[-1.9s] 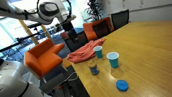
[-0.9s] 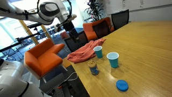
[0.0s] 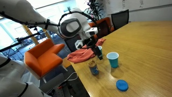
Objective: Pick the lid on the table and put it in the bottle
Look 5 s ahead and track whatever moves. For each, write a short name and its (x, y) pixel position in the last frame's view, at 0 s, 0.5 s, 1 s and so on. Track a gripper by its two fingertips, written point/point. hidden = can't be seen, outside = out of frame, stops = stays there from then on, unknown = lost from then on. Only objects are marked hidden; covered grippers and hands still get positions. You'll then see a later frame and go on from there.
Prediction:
blue round lid: (122, 85) (122, 85) (122, 85) (122, 85) (122, 85) (122, 85) (122, 85) (122, 85) (122, 85) (122, 84) (118, 72)
gripper: (101, 58)/(97, 55) (110, 73)/(105, 65) (117, 82)/(112, 72) (117, 83)/(112, 73) (121, 87)/(116, 75) (124, 88)/(119, 77) (125, 89)/(119, 78) (124, 90)/(119, 78) (124, 91)/(119, 79) (124, 90)/(120, 81) (125, 78)/(118, 70)

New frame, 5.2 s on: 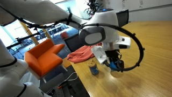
blue round lid: (116, 66) (104, 61) (92, 56) (90, 56) (87, 56) (87, 58) (87, 60) (88, 62) (89, 62) stops
gripper: (119, 71)/(112, 63) (104, 59)/(96, 55) (96, 59)/(89, 55) (96, 59)/(89, 56) (92, 57)/(85, 55) (92, 61)/(86, 58) (91, 63)/(85, 60) (91, 64)/(86, 61) (93, 64)/(87, 61) stops

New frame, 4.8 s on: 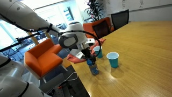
gripper: (94, 64)/(88, 61) (94, 64)/(88, 61) (94, 64)/(88, 61) (94, 64)/(88, 62) (94, 64)/(88, 62) (93, 64)/(88, 62) (94, 64)/(88, 62) (94, 65)/(87, 62) (94, 64)/(87, 61) (93, 58)/(88, 56) (90, 59)/(89, 59)

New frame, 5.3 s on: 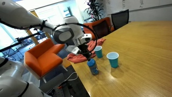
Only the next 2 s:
gripper: (90, 60)/(90, 60) (91, 60)/(91, 60) (92, 61)/(92, 61) (92, 61)/(92, 61) (93, 59)/(93, 59)

